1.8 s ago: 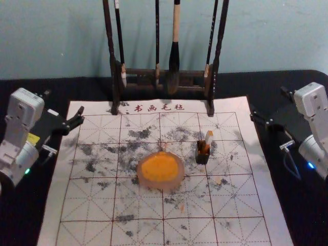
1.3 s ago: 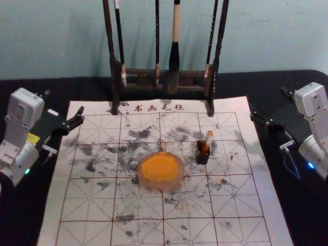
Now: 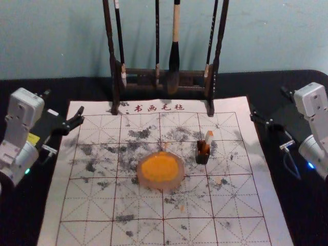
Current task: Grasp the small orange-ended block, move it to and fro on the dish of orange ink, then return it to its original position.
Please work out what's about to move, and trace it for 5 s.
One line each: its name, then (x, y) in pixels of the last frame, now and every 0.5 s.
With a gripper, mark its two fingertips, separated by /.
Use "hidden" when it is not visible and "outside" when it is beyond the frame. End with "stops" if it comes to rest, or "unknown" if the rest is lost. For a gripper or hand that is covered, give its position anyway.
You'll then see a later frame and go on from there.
small orange-ended block: (207, 143) (207, 143) (207, 143) (207, 143) (207, 143) (207, 143) (206, 143) (206, 143) (206, 143) (207, 141) (206, 131)
robot's right gripper: (252, 104)/(282, 88) (238, 129)/(265, 113) (214, 139)/(240, 124) (195, 136)/(221, 124) (193, 135)/(220, 125) (195, 139)/(222, 129) (196, 138)/(221, 129) (202, 136)/(215, 131) (207, 134)/(211, 133) (207, 133)/(211, 132) (211, 121)/(215, 119)

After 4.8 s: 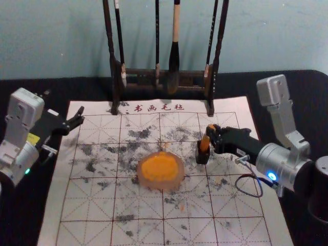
small orange-ended block: (207, 138) (205, 121) (181, 132) (169, 149) (167, 149) (164, 149) (162, 150) (162, 154) (163, 154) (165, 153) (168, 155)
robot's right gripper: (209, 128)/(213, 126) (208, 112)/(212, 110) (182, 124)/(185, 121) (168, 142)/(170, 138) (162, 142)/(164, 138) (161, 138)/(164, 135) (161, 143)/(163, 139) (160, 145)/(162, 141) (161, 144)/(164, 141) (163, 144)/(166, 141) (166, 146)/(169, 142)

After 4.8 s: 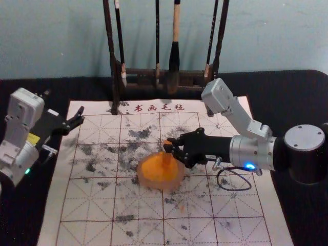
small orange-ended block: (167, 154) (167, 158) (163, 164) (158, 167) (154, 162) (158, 157) (162, 153) (166, 151) (169, 156) (168, 161) (164, 165)
robot's right gripper: (165, 144)/(168, 141) (167, 150)/(169, 146) (162, 154)/(164, 150) (156, 157)/(158, 153) (151, 154)/(154, 150) (152, 147)/(154, 143) (159, 142)/(161, 138) (164, 142)/(166, 138) (168, 145)/(170, 141) (168, 152)/(170, 148) (161, 157)/(163, 153)

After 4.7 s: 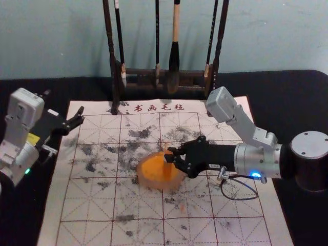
small orange-ended block: (168, 163) (161, 166) (158, 162) (156, 157) (160, 154) (166, 153) (168, 156) (165, 161) (160, 163) (154, 162) (153, 158)
robot's right gripper: (166, 154)/(168, 150) (158, 157)/(160, 153) (153, 153)/(155, 149) (153, 148)/(155, 144) (157, 144)/(159, 141) (164, 144)/(166, 140) (167, 147)/(169, 143) (164, 152)/(166, 148) (157, 154)/(159, 151) (152, 153)/(154, 149) (150, 149)/(152, 145)

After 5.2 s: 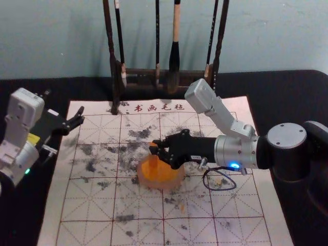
small orange-ended block: (153, 156) (158, 152) (164, 147) (171, 140) (192, 126) (210, 126) (212, 135) (207, 136) (209, 137) stops
robot's right gripper: (151, 147)/(153, 143) (156, 143)/(158, 139) (162, 139)/(164, 135) (170, 131)/(173, 128) (192, 115)/(195, 112) (213, 115)/(217, 112) (214, 125)/(218, 123) (209, 126)/(212, 124) (210, 127)/(214, 125) (211, 128)/(214, 126) (210, 130)/(214, 128)

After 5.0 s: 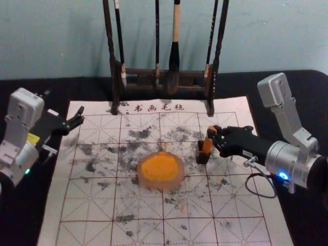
robot's right gripper: (210, 130)/(214, 128) (207, 130)/(211, 128) (206, 134)/(210, 132) (206, 135)/(210, 133) (206, 136)/(210, 134) (202, 137)/(212, 131) (196, 141)/(217, 128) (195, 142)/(219, 127) (211, 111)/(240, 96) (232, 123)/(262, 110) (232, 127)/(262, 114)

